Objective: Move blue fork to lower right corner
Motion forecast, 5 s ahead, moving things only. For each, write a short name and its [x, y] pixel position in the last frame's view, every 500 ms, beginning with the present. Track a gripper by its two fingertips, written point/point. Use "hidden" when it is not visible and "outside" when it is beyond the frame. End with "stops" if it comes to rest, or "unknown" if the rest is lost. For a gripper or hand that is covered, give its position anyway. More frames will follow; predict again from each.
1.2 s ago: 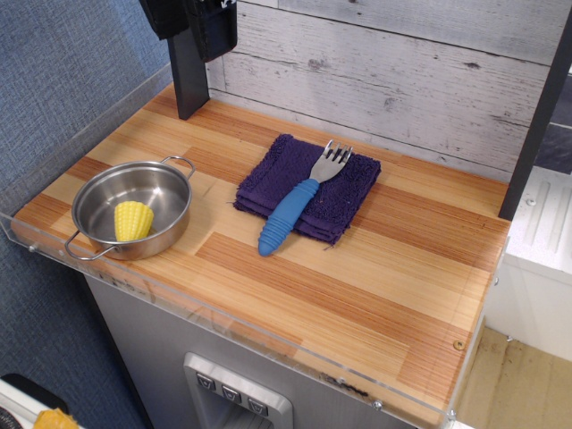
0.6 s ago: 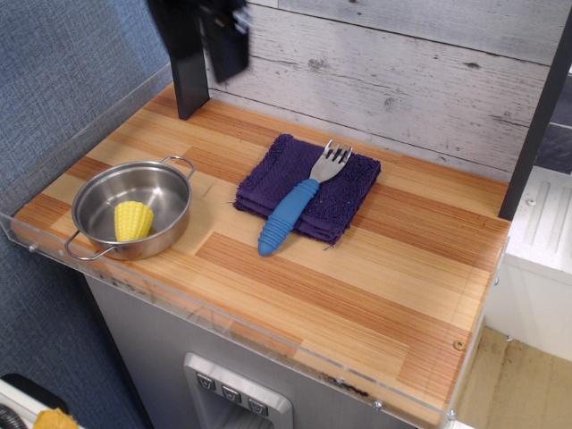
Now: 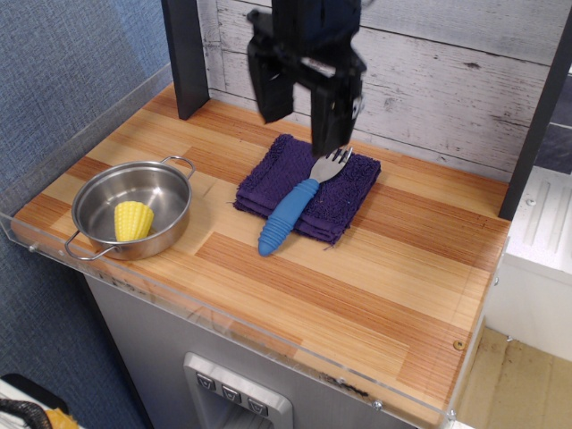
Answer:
blue-handled fork: [300, 198] [300, 198] [300, 198] [300, 198] [300, 198] [300, 199] [299, 197] [298, 181] [303, 151] [322, 137] [365, 225]
black robot gripper: [273, 121]/[325, 154] [265, 162]/[317, 195] [273, 187]/[318, 217] [279, 189]/[310, 211] [284, 194]/[297, 202] [273, 197]/[302, 219] [269, 201]/[302, 228] [272, 191]/[297, 211] [276, 165]/[300, 184] [293, 153]/[319, 173] [336, 238]/[364, 261]

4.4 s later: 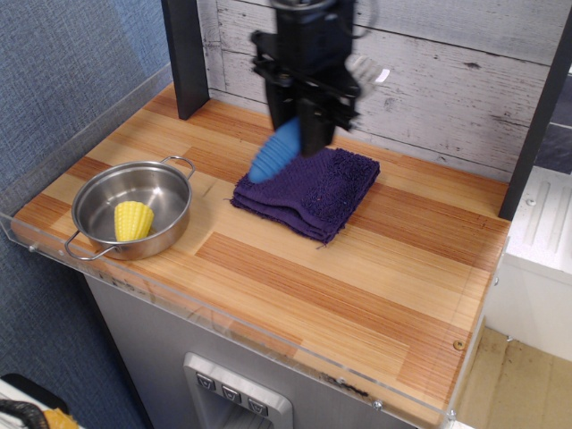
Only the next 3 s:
blue-handled fork: [313, 119] [357, 207] [400, 296] [395, 294] [392, 299] stops
black robot gripper: [284, 136]/[310, 156] [327, 221]/[355, 243] [370, 307]/[399, 331] [352, 298]/[390, 330] [330, 292]/[385, 332] [282, 197]/[352, 231] [241, 135]/[315, 160]

